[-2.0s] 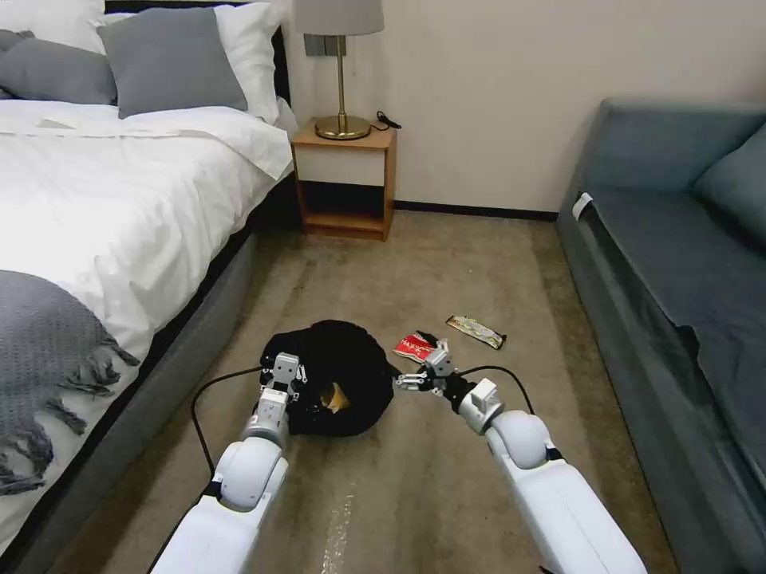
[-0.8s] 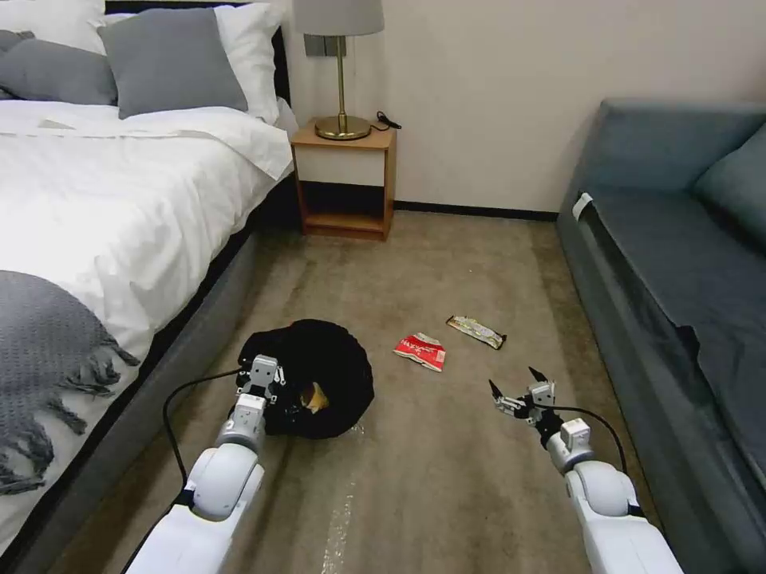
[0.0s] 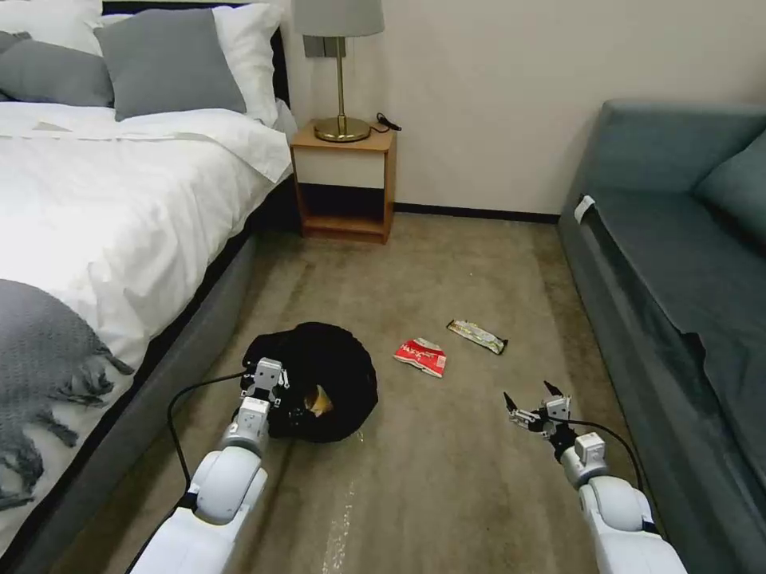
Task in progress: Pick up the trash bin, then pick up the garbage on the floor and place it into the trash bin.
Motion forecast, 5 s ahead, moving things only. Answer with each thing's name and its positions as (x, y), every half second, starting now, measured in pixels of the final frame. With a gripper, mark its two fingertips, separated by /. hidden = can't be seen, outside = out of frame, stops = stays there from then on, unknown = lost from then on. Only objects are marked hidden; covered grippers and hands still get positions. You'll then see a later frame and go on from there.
trash bin with black liner: (314, 383) (311, 386) (314, 392) (314, 394) (314, 396) (315, 397) (318, 391) (321, 385) (324, 390) (331, 393) (332, 393)
red and white snack bag: (421, 356) (425, 370) (427, 389) (430, 415) (433, 442) (436, 468) (439, 493) (442, 519) stops
long yellow and silver wrapper: (478, 337) (482, 348) (487, 365) (494, 387) (501, 410) (507, 432) (513, 454) (518, 475) stops
robot's left gripper: (277, 353)/(279, 353) (277, 356)/(279, 357) (277, 362)/(280, 362) (279, 366)/(281, 366) (278, 369)/(281, 369) (281, 367)/(283, 367) (292, 362)/(295, 363) (288, 354)/(290, 355) (286, 362)/(289, 362) (300, 364)/(302, 365) (300, 366)/(302, 367)
robot's right gripper: (547, 385)/(506, 396) (550, 394)/(510, 405) (553, 400)/(512, 410) (556, 405)/(515, 416) (557, 407)/(516, 418) (557, 406)/(515, 418) (555, 397)/(514, 410) (519, 355)/(484, 378) (453, 387)/(432, 420) (453, 429)/(436, 468) (448, 471)/(433, 516)

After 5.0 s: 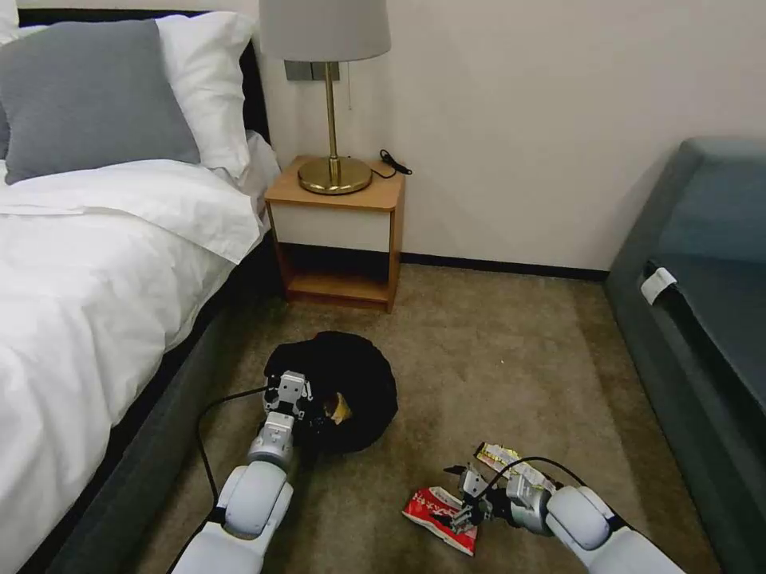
trash bin with black liner: (332, 393) (334, 396) (329, 390) (328, 390) (330, 390) (332, 391) (337, 392) (344, 390) (347, 388) (357, 392) (352, 392)
red and white snack bag: (442, 519) (442, 519) (442, 515) (448, 495) (456, 458) (460, 360) (424, 315) (386, 322) (368, 359) (378, 389) (361, 401)
robot's left gripper: (300, 366)/(302, 367) (302, 365)/(304, 366) (295, 359)/(298, 359) (287, 357)/(289, 358) (295, 360)/(297, 360) (293, 356)/(295, 357) (303, 360)/(305, 361) (309, 356)/(312, 357) (312, 354)/(314, 355) stops
robot's right gripper: (448, 471)/(433, 516) (462, 476)/(448, 515) (465, 485)/(457, 508) (464, 490)/(464, 490) (474, 464)/(474, 464) (479, 364)/(479, 364) (438, 324)/(438, 324) (395, 339)/(395, 339) (383, 377)/(383, 377) (396, 397)/(394, 398) (410, 389)/(388, 398)

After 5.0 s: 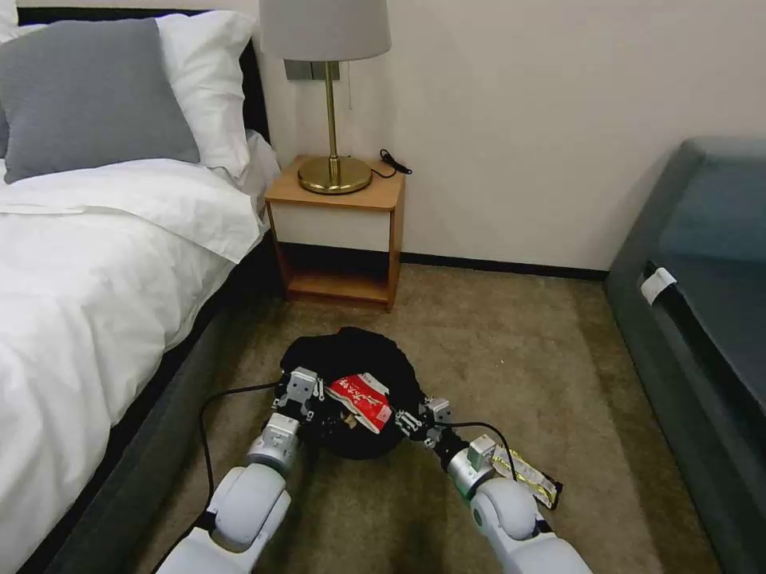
trash bin with black liner: (352, 392) (345, 395) (338, 400) (334, 403) (333, 403) (331, 405) (332, 407) (334, 409) stops
red and white snack bag: (361, 401) (356, 401) (350, 403) (346, 406) (345, 406) (343, 407) (344, 410) (346, 411) stops
long yellow and silver wrapper: (518, 475) (518, 475) (518, 475) (518, 475) (518, 475) (518, 475) (518, 475) (518, 475) (518, 473) (522, 465) (520, 447)
robot's left gripper: (316, 359)/(318, 360) (310, 359)/(312, 360) (303, 363)/(305, 364) (301, 369)/(303, 370) (301, 368)/(303, 369) (299, 371)/(300, 372) (301, 375)/(304, 376) stops
robot's right gripper: (410, 389)/(388, 398) (442, 396)/(406, 411) (492, 419)/(457, 436) (516, 430)/(483, 449) (506, 443)/(477, 462) (506, 454)/(477, 473) (514, 452)/(485, 471) (515, 451)/(488, 469) (503, 458)/(493, 465) (504, 462)/(503, 462) (508, 441)/(508, 441)

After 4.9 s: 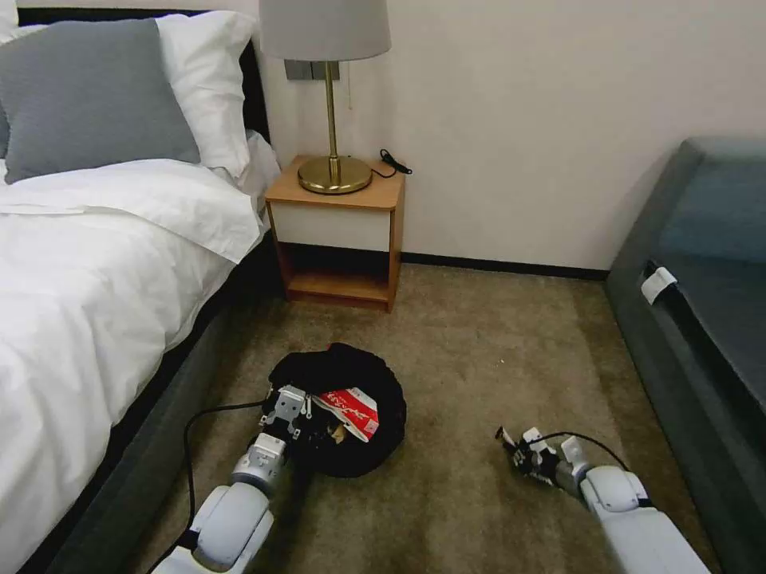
trash bin with black liner: (339, 410) (340, 407) (345, 405) (355, 403) (362, 401) (364, 401) (362, 402) (358, 398) (355, 384) (348, 371) (339, 368)
red and white snack bag: (351, 413) (351, 410) (356, 408) (365, 407) (370, 405) (369, 406) (366, 407) (364, 403) (363, 391) (357, 376) (349, 368)
long yellow and silver wrapper: (525, 458) (498, 403) (461, 368) (410, 361) (375, 369) (376, 384) (379, 386) (376, 383) (369, 370) (356, 355) (341, 347)
robot's left gripper: (305, 375)/(307, 376) (307, 370)/(309, 371) (310, 369)/(312, 370) (322, 366)/(325, 368) (331, 360)/(333, 362) (329, 360)/(332, 362) (327, 363)/(330, 365) (326, 362)/(329, 363) (316, 354)/(318, 355) (308, 353)/(310, 352) (291, 360)/(292, 360)
robot's right gripper: (507, 452)/(506, 452) (496, 393)/(496, 393) (444, 333)/(444, 333) (396, 318)/(396, 318) (349, 363)/(349, 363) (365, 365)/(357, 368) (395, 362)/(367, 373) (413, 361)/(379, 374) (494, 331)/(461, 333) (522, 342)/(488, 340) (522, 340)/(488, 338)

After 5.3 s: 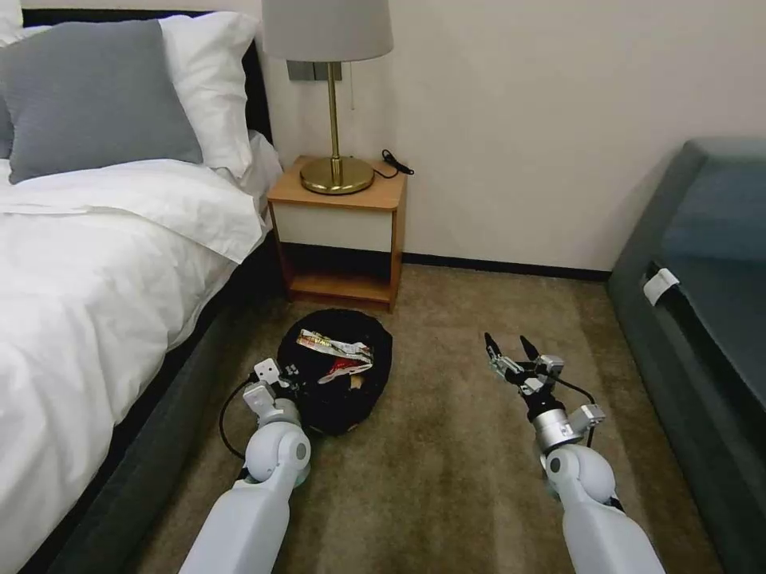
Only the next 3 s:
red and white snack bag: (346, 367) (340, 367) (325, 358) stops
robot's left gripper: (287, 366)/(291, 364) (270, 374)/(295, 363) (242, 368)/(286, 352) (239, 336)/(290, 335) (267, 337)/(320, 353) (279, 344)/(333, 363) (279, 347)/(334, 365)
robot's right gripper: (521, 340)/(487, 337) (519, 341)/(485, 338) (525, 343)/(490, 340) (541, 352)/(504, 347) (568, 364)/(527, 351) (585, 367)/(548, 345) (586, 374)/(550, 351)

